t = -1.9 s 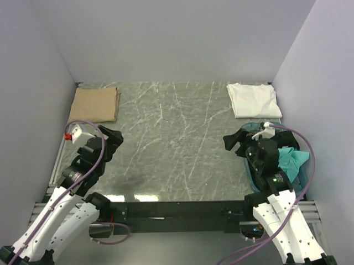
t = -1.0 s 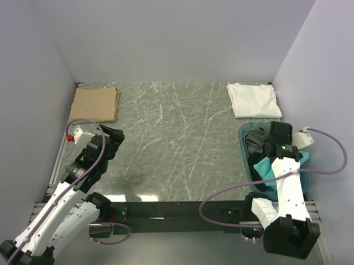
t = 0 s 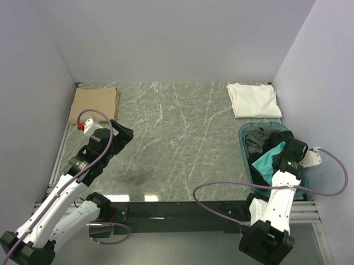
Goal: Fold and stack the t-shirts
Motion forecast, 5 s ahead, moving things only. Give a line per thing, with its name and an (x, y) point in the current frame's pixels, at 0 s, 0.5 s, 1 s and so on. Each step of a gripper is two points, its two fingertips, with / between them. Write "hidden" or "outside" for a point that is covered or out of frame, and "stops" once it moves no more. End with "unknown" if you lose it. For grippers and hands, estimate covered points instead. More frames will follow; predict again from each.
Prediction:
teal t-shirt: (278, 164) (291, 163) (260, 123) (183, 92) (155, 112) (170, 129) (176, 132) (176, 132) (176, 132) (176, 131) (165, 128)
robot's left gripper: (118, 143)/(132, 130) (119, 142)/(133, 130) (120, 143)/(135, 132) (118, 143)/(132, 132) (109, 152)/(123, 138) (113, 157)/(128, 143) (107, 160)/(118, 144) (111, 159)/(120, 148) (116, 150)/(116, 150) (116, 147)/(116, 147) (100, 116)/(100, 116)
robot's right gripper: (279, 162)/(279, 162) (304, 131)/(304, 131) (281, 66)/(281, 66) (187, 36)/(187, 36) (181, 68)/(181, 68) (207, 110)/(223, 114) (157, 139)/(173, 134) (148, 155)/(162, 149) (159, 152)/(163, 151) (176, 147)/(176, 147) (211, 114)/(211, 114)

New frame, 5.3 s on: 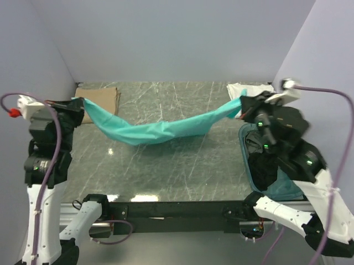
teal t-shirt: (159, 126) (178, 117) (174, 109) (169, 99) (169, 121) (169, 138) (169, 138) (166, 143) (160, 151) (159, 155) (156, 155)
robot's left gripper: (81, 97)/(81, 97) (53, 72)/(53, 72) (92, 40)/(92, 40) (82, 56)/(82, 56) (105, 156)/(112, 146) (108, 142)/(120, 126) (134, 133)/(149, 124) (142, 160)/(158, 151) (167, 189)/(185, 186) (146, 159)/(163, 149) (122, 157)/(136, 144)
robot's right gripper: (242, 95)/(242, 95) (295, 75)/(295, 75) (250, 51)/(250, 51) (255, 68)/(255, 68) (231, 140)/(237, 142) (215, 133)/(232, 137) (201, 148)/(217, 151) (198, 143)/(214, 145) (168, 126)/(182, 123) (178, 123)/(194, 121) (174, 179)/(190, 175)

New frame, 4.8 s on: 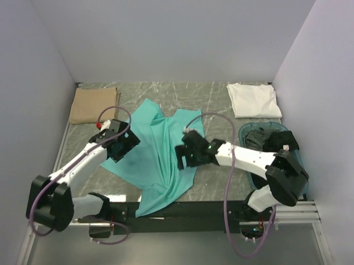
teal t-shirt: (157, 155) (156, 155) (160, 146) (166, 135) (169, 130) stops
robot's left gripper: (123, 156)/(138, 143) (120, 159)/(134, 146) (119, 159)/(133, 146) (122, 155)/(135, 143) (111, 148)/(124, 134) (106, 171)/(112, 162) (110, 164)/(110, 164) (112, 162)/(112, 162) (111, 159)/(111, 159) (111, 159)/(111, 159) (111, 156)/(111, 156)
robot's right gripper: (178, 167)/(194, 163) (172, 177)/(187, 175) (196, 142)/(211, 145) (202, 120)/(216, 122) (205, 115)/(222, 116) (208, 138)/(225, 141) (210, 148)/(226, 152) (208, 173)/(224, 176) (211, 172)/(225, 176) (211, 173)/(217, 174) (215, 174)/(215, 174)

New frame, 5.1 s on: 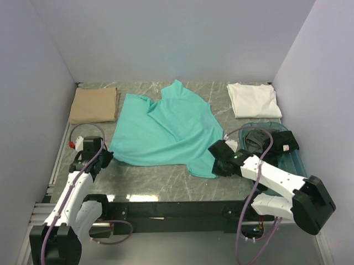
teal t-shirt: (169, 131) (171, 115) (171, 120) (162, 151) (166, 158) (167, 160) (167, 157) (167, 161) (167, 164) (166, 168) (165, 168)
robot's left gripper: (111, 155)/(111, 155) (99, 116)/(99, 116) (54, 87)/(54, 87) (31, 97)/(31, 97) (93, 100)/(93, 100) (115, 113)/(115, 113) (117, 109)/(117, 109) (112, 116)/(112, 116) (109, 127)/(109, 127) (107, 140)/(107, 139) (99, 146)/(109, 130)
robot's right gripper: (216, 172)/(216, 172) (235, 118)/(235, 118) (280, 98)/(280, 98) (289, 113)/(289, 113) (243, 98)/(243, 98) (217, 107)/(217, 107) (214, 106)/(214, 106) (218, 123)/(218, 123) (216, 141)/(216, 141) (213, 163)/(215, 163) (209, 154)/(222, 160)

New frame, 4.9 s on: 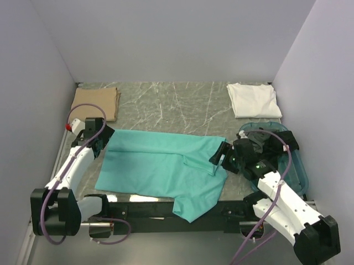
teal t-shirt: (165, 168) (165, 168) (169, 163) (175, 154) stops
robot's left gripper: (98, 149)/(109, 133) (111, 143)/(122, 129) (116, 143)/(127, 130) (120, 139)/(132, 126) (118, 137)/(130, 125) (109, 149)/(120, 133) (115, 184)/(125, 167) (116, 180)/(118, 177) (117, 176)/(117, 176) stops
robot's right gripper: (210, 160)/(222, 166) (203, 147)/(217, 152) (204, 138)/(219, 142) (209, 125)/(223, 129) (212, 119)/(226, 123) (206, 127)/(222, 130) (210, 143)/(227, 147) (211, 147)/(228, 150) (197, 180)/(212, 175) (200, 201)/(212, 194) (210, 194)/(210, 193)

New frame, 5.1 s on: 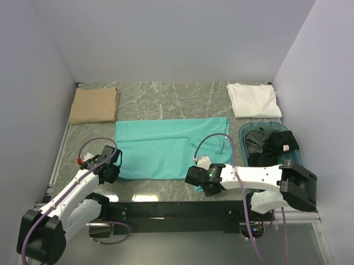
teal t-shirt: (175, 151) (173, 147) (173, 143) (172, 141) (171, 140) (171, 140) (171, 140) (171, 138) (170, 137) (168, 143) (168, 148)
robot's left gripper: (116, 175)/(116, 175) (117, 166)/(117, 166) (116, 159)/(116, 159) (118, 148)/(118, 148) (118, 145)/(118, 145) (111, 146)/(121, 131) (117, 137)/(128, 122) (122, 136)/(135, 125) (128, 152)/(142, 141) (149, 179)/(163, 167) (166, 188)/(181, 178)
robot's right gripper: (213, 191)/(213, 191) (211, 169)/(212, 169) (210, 152)/(210, 152) (210, 143)/(210, 143) (208, 139)/(209, 139) (202, 131)/(217, 130) (204, 146)/(219, 147) (207, 154)/(222, 156) (203, 134)/(218, 135) (187, 112)/(200, 110) (178, 113)/(191, 110)

